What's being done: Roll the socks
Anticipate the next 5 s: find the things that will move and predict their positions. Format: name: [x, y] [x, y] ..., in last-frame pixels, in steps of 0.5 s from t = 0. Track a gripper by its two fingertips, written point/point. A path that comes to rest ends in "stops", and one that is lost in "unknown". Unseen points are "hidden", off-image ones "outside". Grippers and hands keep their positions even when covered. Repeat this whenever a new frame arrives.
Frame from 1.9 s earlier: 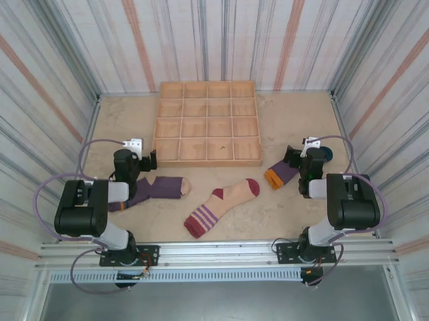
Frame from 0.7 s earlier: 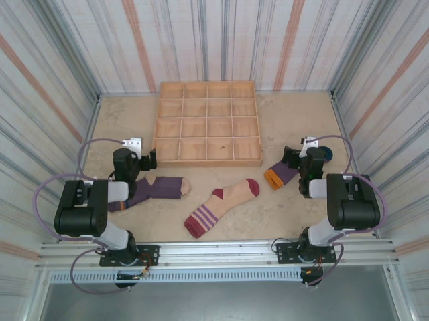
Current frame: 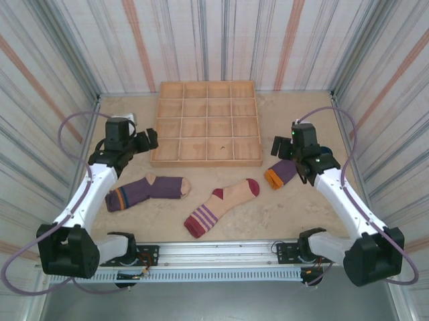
beige sock with red toe and purple stripes: [221, 205] [221, 205] [221, 202] [221, 199] [221, 197] [222, 197] [222, 197] [221, 197] [219, 197] [220, 196] [224, 192]
robot's left gripper: [133, 140]/[156, 134] [164, 182]/[183, 174] [172, 209]/[190, 201] [175, 215]/[191, 208] [183, 225]/[195, 218] [192, 225]/[202, 217] [198, 222]/[199, 220] [197, 219]/[198, 218] [193, 220]/[193, 219] [183, 223]/[192, 214] [182, 216]/[191, 208]
robot's right gripper: [275, 142]/[300, 146] [246, 185]/[270, 189] [229, 196]/[252, 199] [221, 183]/[242, 186] [217, 183]/[240, 179] [225, 214]/[241, 204] [212, 234]/[221, 220] [200, 236]/[205, 224] [197, 230]/[201, 223] [198, 221]/[198, 220] [207, 212]/[207, 212]

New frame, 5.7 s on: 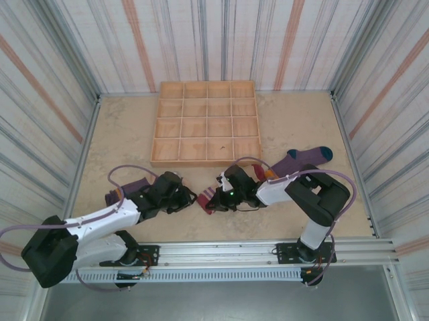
beige sock with red toe and purple stripes: [230, 187] [231, 186] [230, 187] [227, 189] [223, 191] [223, 192] [224, 191] [227, 191] [232, 189] [236, 190] [244, 191]
robot's left gripper: [190, 200]/[196, 196] [195, 200]/[202, 197] [200, 198]/[205, 196] [199, 199]/[200, 199] [192, 205]/[192, 204] [193, 206]/[194, 206] [193, 205]/[194, 205] [184, 202]/[195, 194] [185, 206]/[196, 199] [188, 208]/[198, 201] [196, 205]/[207, 199]
robot's right gripper: [207, 207]/[207, 207] [206, 206]/[206, 206] [206, 203]/[206, 203] [207, 197]/[217, 200] [202, 220]/[213, 209] [195, 219]/[203, 208] [198, 212]/[198, 212] [208, 207]/[208, 206] [210, 205]/[210, 205] [216, 207]/[216, 207] [227, 209]/[228, 210]

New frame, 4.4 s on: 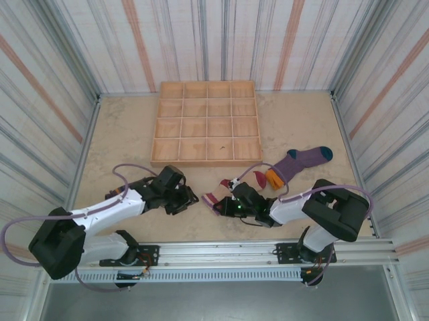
beige sock with red toe and purple stripes: [234, 189] [243, 191] [245, 191] [246, 191] [234, 188] [214, 188] [214, 190] [215, 190] [216, 188] [218, 187] [220, 186]
robot's left gripper: [187, 207]/[198, 200] [192, 206]/[203, 200] [210, 201]/[220, 198] [219, 203]/[225, 201] [213, 195]/[214, 195] [189, 200]/[190, 200] [190, 206]/[191, 206] [190, 206]/[191, 206] [188, 205]/[194, 202] [182, 206]/[193, 199] [183, 206]/[193, 199]
robot's right gripper: [215, 206]/[215, 207] [226, 209]/[226, 210] [228, 209]/[229, 210] [228, 209]/[229, 210] [221, 204]/[230, 209] [208, 207]/[220, 203] [194, 223]/[203, 211] [194, 220]/[201, 210] [197, 213]/[197, 213] [199, 206]/[199, 206] [204, 201]/[204, 201]

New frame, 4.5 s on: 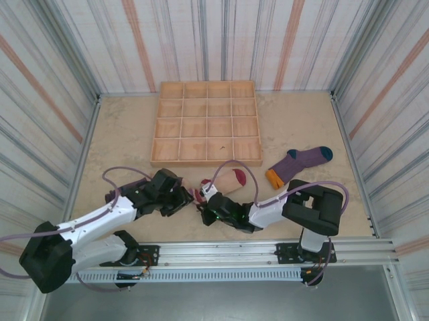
robot's left gripper: [182, 206]/[193, 199] [183, 206]/[193, 199] [190, 198]/[199, 193] [196, 194]/[204, 188] [200, 191]/[202, 190] [196, 195]/[197, 194] [193, 197]/[195, 196] [194, 198]/[195, 197] [190, 198]/[196, 193] [181, 195]/[194, 185] [178, 199]/[190, 189]
robot's right gripper: [199, 206]/[199, 206] [204, 201]/[204, 201] [206, 200]/[207, 200] [208, 200]/[208, 200] [208, 200]/[208, 200] [203, 202]/[211, 202] [199, 216]/[209, 206] [197, 213]/[205, 204] [201, 205]/[202, 204] [199, 204]/[200, 203] [198, 201]/[199, 200]

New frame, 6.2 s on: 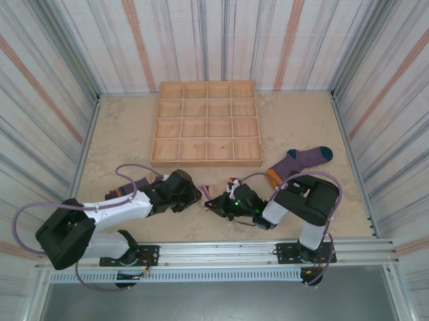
beige sock with red toe and purple stripes: [221, 192] [221, 192] [220, 193] [215, 193] [210, 192] stops
robot's left gripper: [190, 201]/[201, 194] [197, 197]/[205, 193] [202, 193]/[205, 192] [187, 189]/[190, 187] [186, 192]/[189, 190] [186, 193]/[189, 191] [182, 196]/[194, 187] [185, 184]/[199, 178] [206, 175]/[218, 176] [203, 185]/[212, 187] [206, 189]/[209, 190]
robot's right gripper: [207, 206]/[208, 206] [208, 206]/[209, 207] [209, 204]/[211, 207] [209, 206]/[221, 204] [195, 214]/[205, 203] [193, 206]/[199, 199] [196, 204]/[198, 203] [202, 204]/[204, 203] stops

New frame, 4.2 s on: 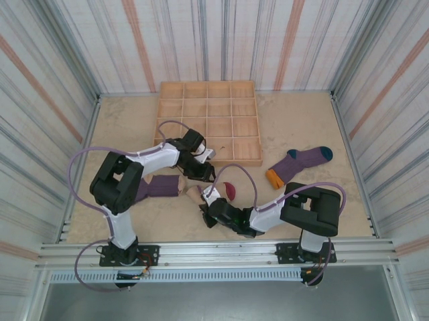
beige sock with red toe and purple stripes: [210, 193] [210, 193] [209, 193] [209, 191] [208, 188] [206, 186] [207, 185] [209, 185] [210, 185] [209, 185] [206, 185]
robot's left gripper: [206, 180]/[215, 181] [204, 188]/[212, 190] [206, 188]/[206, 188] [202, 186]/[202, 186] [197, 184]/[197, 184] [197, 182]/[197, 182] [192, 168]/[205, 165] [185, 202]/[200, 195] [194, 195]/[203, 187] [197, 192]/[200, 189] [192, 188]/[193, 188]
robot's right gripper: [201, 206]/[202, 205] [201, 206]/[202, 205] [200, 207]/[201, 206] [202, 205]/[203, 204] [205, 202]/[206, 202] [207, 198]/[208, 198] [209, 198]/[210, 198] [210, 197]/[211, 198] [210, 197]/[211, 198] [210, 197]/[211, 198] [209, 197]/[221, 198]

